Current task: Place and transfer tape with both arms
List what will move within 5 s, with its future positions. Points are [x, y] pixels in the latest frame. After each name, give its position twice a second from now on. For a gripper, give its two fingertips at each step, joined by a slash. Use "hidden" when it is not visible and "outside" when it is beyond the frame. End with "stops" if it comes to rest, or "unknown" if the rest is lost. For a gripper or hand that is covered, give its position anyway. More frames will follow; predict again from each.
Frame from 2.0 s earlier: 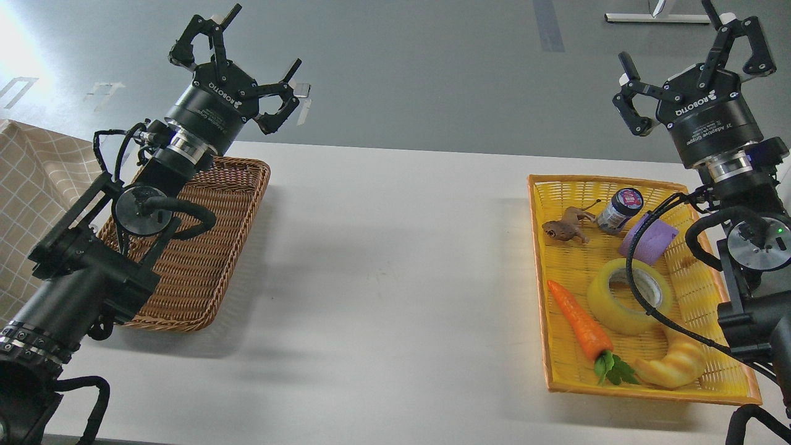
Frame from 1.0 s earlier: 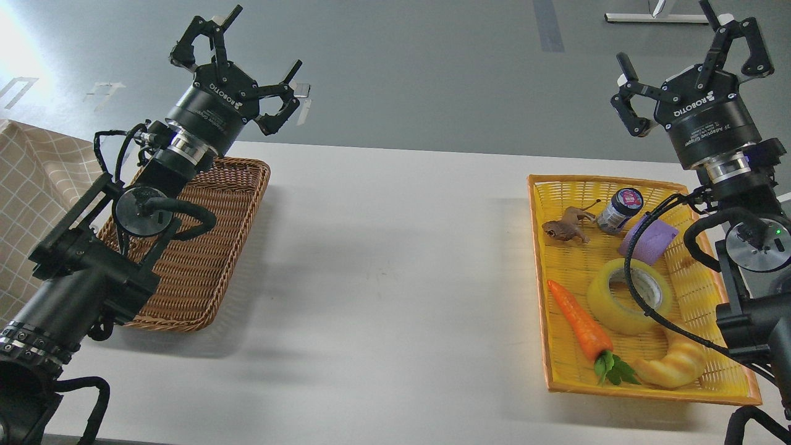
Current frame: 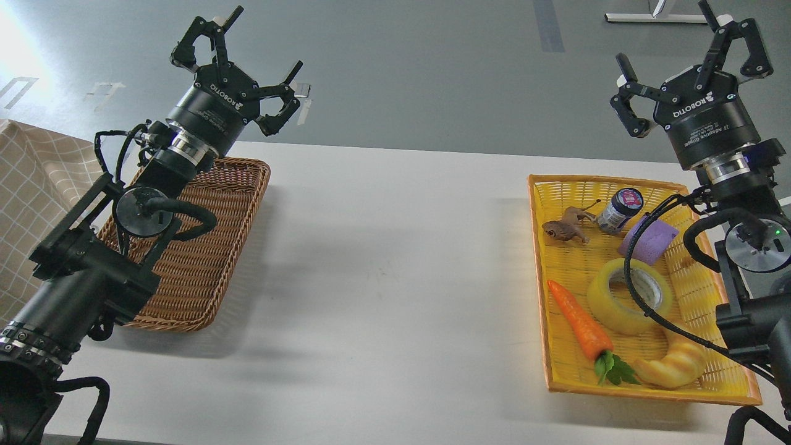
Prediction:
robot's right gripper: [705, 2]/[627, 50] [705, 2]/[627, 51] [703, 4]/[625, 52] [703, 1]/[626, 50] [657, 33]/[607, 94] [627, 87]/[633, 130] [654, 181]/[700, 194] [661, 232]/[713, 235] [653, 264]/[705, 261] [634, 277]/[680, 273] [631, 286]/[671, 281]

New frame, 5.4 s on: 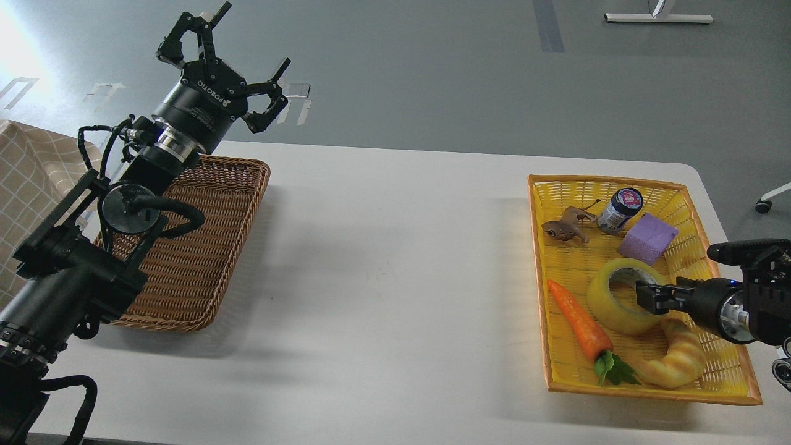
yellow tape roll: [629, 295] [627, 288] [639, 238] [593, 215] [524, 208] [467, 219] [429, 246] [412, 259] [409, 265] stops
robot's right gripper: [638, 286]/[669, 284] [649, 281]/[649, 281] [665, 238]/[665, 238] [661, 153]/[661, 153] [558, 169]/[558, 169] [479, 207]/[479, 207] [447, 232]/[447, 232] [429, 245]/[429, 245] [425, 252]/[425, 252] [426, 253]/[427, 253] [417, 263]/[439, 252]

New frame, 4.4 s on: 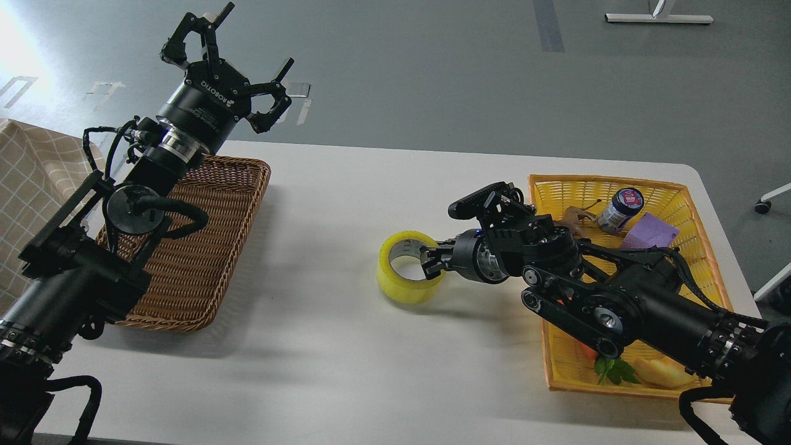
robot's left gripper: [229, 7]/[285, 57] [229, 7]/[284, 57] [230, 8]/[285, 58] [232, 10]/[287, 60] [234, 30]/[287, 77] [223, 25]/[276, 73] [216, 17]/[272, 65] [208, 18]/[264, 65] [207, 16]/[264, 64] [216, 21]/[269, 71] [229, 16]/[274, 70]
robot's right gripper: [427, 253]/[427, 253] [417, 262]/[438, 252] [411, 255]/[451, 234] [465, 197]/[509, 176] [537, 95]/[567, 116] outside/[598, 42] outside outside/[606, 36] outside/[603, 36] outside/[599, 40] outside/[597, 41]

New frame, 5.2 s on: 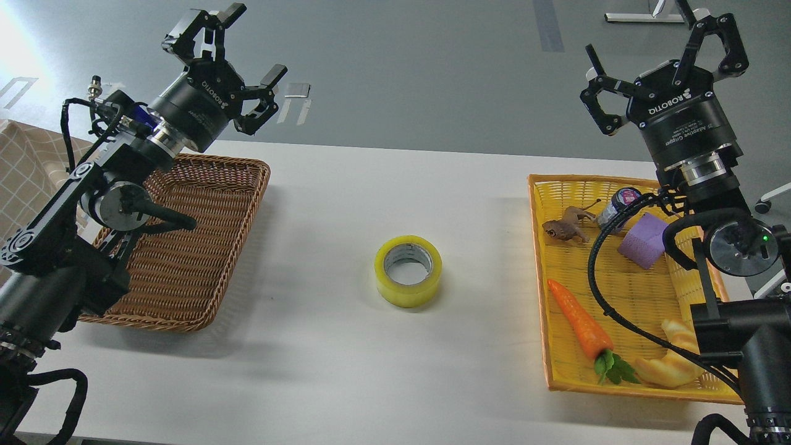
robot's left gripper: [245, 5]/[282, 62] [304, 2]/[307, 56] [355, 67]/[323, 91] [403, 145]/[359, 134] [425, 203]/[383, 177] [439, 215]/[396, 191] [434, 230]/[392, 207] [435, 250]/[395, 227] [423, 253]/[383, 231] [413, 266]/[380, 247] [395, 246]/[395, 246]
robot's right gripper: outside/[597, 42] outside/[595, 44] outside/[595, 42] outside/[593, 43] [670, 7]/[590, 54] [669, 9]/[589, 56] [667, 11]/[588, 57] [666, 12]/[587, 59] [665, 18]/[586, 64] [659, 21]/[581, 66] [656, 25]/[579, 70]

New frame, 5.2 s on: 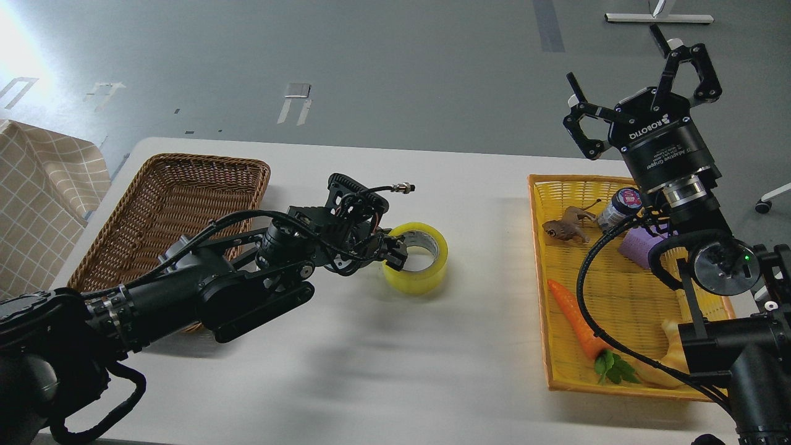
yellow tape roll: [414, 258] [399, 190] [320, 139] [223, 172] [195, 217] [178, 229] [172, 233] [175, 237] stops
robot's left gripper: [397, 238]/[397, 238] [380, 163]/[380, 163] [290, 115]/[290, 115] [202, 151]/[202, 151] [172, 201]/[172, 201] [160, 216]/[160, 216] [147, 214]/[147, 214] [151, 224]/[151, 224] [154, 230]/[144, 228] [171, 222]/[130, 218] [180, 169]/[137, 175]
robot's right gripper: [654, 25]/[577, 70] [651, 28]/[575, 72] [649, 30]/[574, 75] [644, 32]/[570, 76] [640, 35]/[567, 79] [640, 37]/[567, 81] stops

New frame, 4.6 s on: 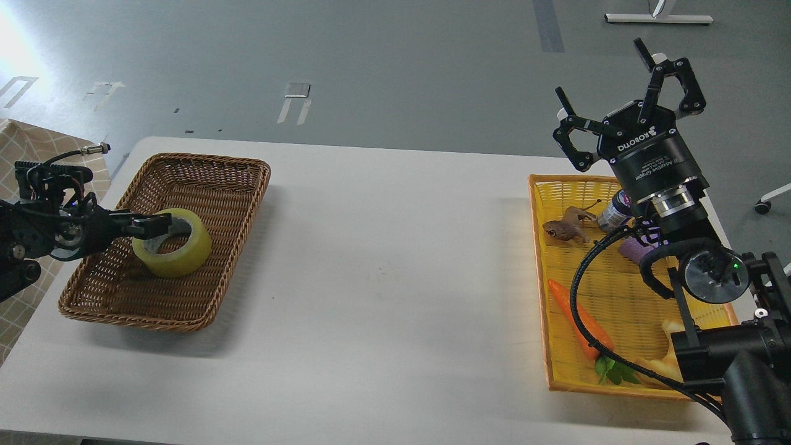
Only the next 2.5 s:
robot's left gripper: [170, 218]/[125, 214] [191, 126]/[155, 143] outside/[263, 22] outside/[351, 18] outside/[347, 38] outside/[338, 39]
robot's right gripper: [639, 41]/[566, 84] [639, 41]/[566, 84] [658, 33]/[582, 79] [678, 23]/[599, 70] stops

